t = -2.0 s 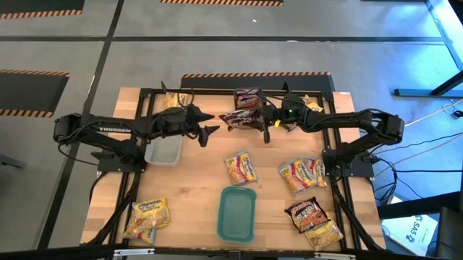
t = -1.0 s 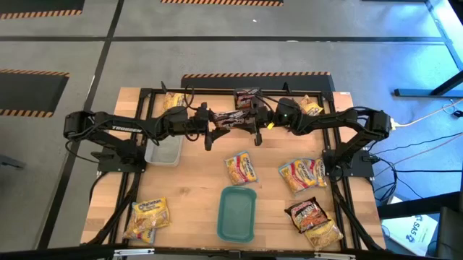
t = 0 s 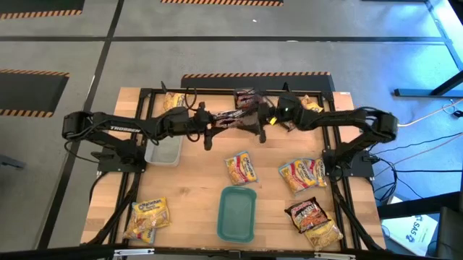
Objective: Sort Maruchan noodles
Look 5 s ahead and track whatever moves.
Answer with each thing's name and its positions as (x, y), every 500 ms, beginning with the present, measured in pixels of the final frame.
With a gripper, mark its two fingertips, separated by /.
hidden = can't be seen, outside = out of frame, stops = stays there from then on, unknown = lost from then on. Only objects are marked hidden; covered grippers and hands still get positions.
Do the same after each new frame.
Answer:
dark yakisoba noodle packet: (228, 119) (227, 124) (227, 126) (227, 126) (229, 123) (235, 116) (250, 100) (248, 103) stops
robot's left gripper: (226, 121)/(227, 127) (220, 128)/(222, 134) (219, 128)/(221, 134) (219, 128)/(220, 134) (219, 125)/(221, 133) (212, 122)/(215, 132) stops
robot's right gripper: (238, 125)/(236, 114) (250, 119)/(250, 105) (232, 127)/(231, 114) (224, 134)/(223, 123) (222, 131)/(222, 127) (241, 114)/(241, 109) (250, 103)/(250, 99) (251, 106)/(251, 102) (249, 108)/(249, 103) (247, 100)/(250, 90) (251, 101)/(253, 90)

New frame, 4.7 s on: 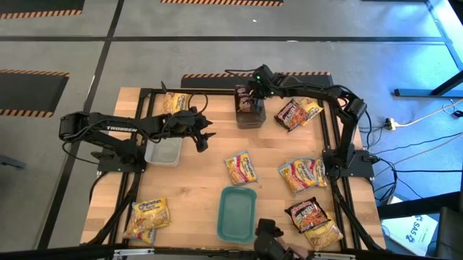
dark yakisoba noodle packet: (291, 116) (291, 116) (291, 116) (289, 120) (286, 126) (279, 134) (263, 142) (257, 144) (257, 144) (255, 144) (254, 144)
robot's left gripper: (213, 124)/(216, 133) (213, 124)/(216, 133) (214, 123)/(217, 132) (216, 132)/(218, 141) (216, 134)/(219, 144) (216, 133)/(219, 142) (218, 133)/(221, 142) (233, 140)/(236, 149) (244, 143)/(248, 151) stops
robot's right gripper: (247, 101)/(250, 91) (262, 99)/(266, 89) (285, 109)/(292, 101) (289, 120)/(296, 113) (285, 125)/(292, 119) (278, 141)/(284, 134) (258, 150)/(263, 143) (267, 145)/(270, 136) (270, 139)/(275, 134) (264, 145)/(268, 141) (260, 148)/(262, 145)

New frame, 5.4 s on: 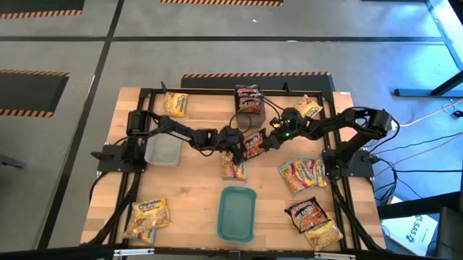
dark yakisoba noodle packet: (252, 144) (254, 144) (255, 146) (256, 143) (258, 141) (255, 137) (249, 133) (242, 135) (236, 138) (235, 141) (233, 144)
robot's left gripper: (243, 142)/(247, 150) (245, 142)/(249, 150) (247, 143)/(250, 151) (237, 143)/(238, 154) (229, 142)/(230, 152) (227, 130)/(231, 143) (230, 133)/(234, 147) (235, 132)/(238, 146) (237, 136)/(238, 145) (236, 141)/(237, 147) (232, 145)/(234, 152)
robot's right gripper: (258, 146)/(260, 144) (258, 146)/(260, 143) (258, 150)/(258, 147) (265, 146)/(265, 144) (264, 141)/(263, 138) (261, 139)/(260, 135) (253, 137)/(253, 133) (241, 142)/(241, 138) (237, 143)/(236, 138) (247, 146)/(246, 135) (259, 136)/(259, 124)

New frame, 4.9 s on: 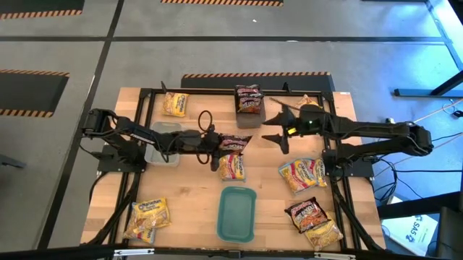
dark yakisoba noodle packet: (234, 144) (231, 145) (231, 145) (231, 143) (232, 141) (241, 125) (250, 109) (250, 112) stops
robot's left gripper: (233, 145)/(234, 151) (232, 146)/(233, 152) (231, 145)/(233, 152) (232, 145)/(233, 151) (231, 141)/(233, 149) (222, 142)/(225, 152) stops
robot's right gripper: (261, 137)/(262, 125) (241, 138)/(241, 127) (232, 149)/(231, 139) (230, 148)/(230, 140) (230, 146)/(230, 141) (244, 124)/(244, 119) (254, 106)/(255, 101) (252, 109)/(253, 105) (251, 115)/(252, 111) (251, 112)/(252, 104) (254, 108)/(256, 99)

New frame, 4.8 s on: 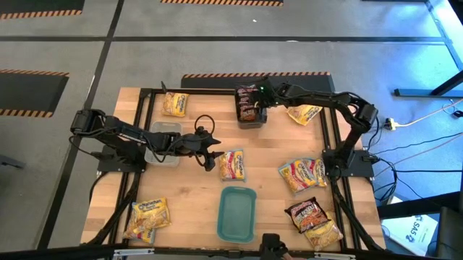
dark yakisoba noodle packet: (307, 214) (307, 214) (307, 214) (307, 214) (307, 214) (298, 207) (279, 186) (268, 167) (263, 152) stops
yellow and pink ramen packet: (297, 176) (297, 176) (297, 176) (297, 176) (297, 176) (296, 173) (293, 164) (291, 153) (292, 147) stops
yellow and pink ramen packet: (313, 173) (313, 173) (313, 173) (313, 173) (313, 173) (313, 172) (311, 170) (308, 167) stops
robot's left gripper: (221, 143)/(224, 152) (221, 144)/(224, 153) (222, 150)/(225, 160) (223, 159)/(225, 169) (223, 160)/(224, 171) (223, 160)/(225, 171) (223, 159)/(225, 170) (222, 157)/(225, 168) (225, 146)/(228, 156) (242, 145)/(245, 155) (250, 149)/(253, 158)
robot's right gripper: (252, 108)/(253, 100) (256, 125)/(257, 115) (263, 173)/(261, 163) (278, 209)/(277, 198) (308, 228)/(312, 219) (300, 223)/(303, 213) (279, 203)/(281, 194) (264, 178)/(265, 168) (252, 156)/(253, 147) (266, 147)/(268, 138) (266, 146)/(269, 138)

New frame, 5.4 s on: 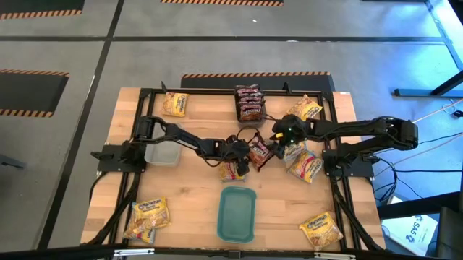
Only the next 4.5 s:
dark yakisoba noodle packet: (259, 152) (258, 152) (257, 153) (256, 151) (256, 147) (257, 143) (253, 117) (251, 112) (250, 116) (251, 118)
robot's left gripper: (246, 152)/(249, 161) (246, 152)/(249, 161) (246, 152)/(250, 161) (246, 151)/(250, 160) (246, 153)/(249, 163) (236, 158)/(237, 168) (225, 151)/(226, 162) (223, 139)/(225, 150) stops
robot's right gripper: (266, 147)/(270, 140) (263, 149)/(268, 143) (258, 153)/(262, 148) (257, 154)/(260, 151) (258, 154)/(259, 152) (259, 146)/(259, 144) (255, 117)/(255, 114) (254, 104)/(254, 101) (254, 115)/(253, 112) (255, 120)/(253, 116)

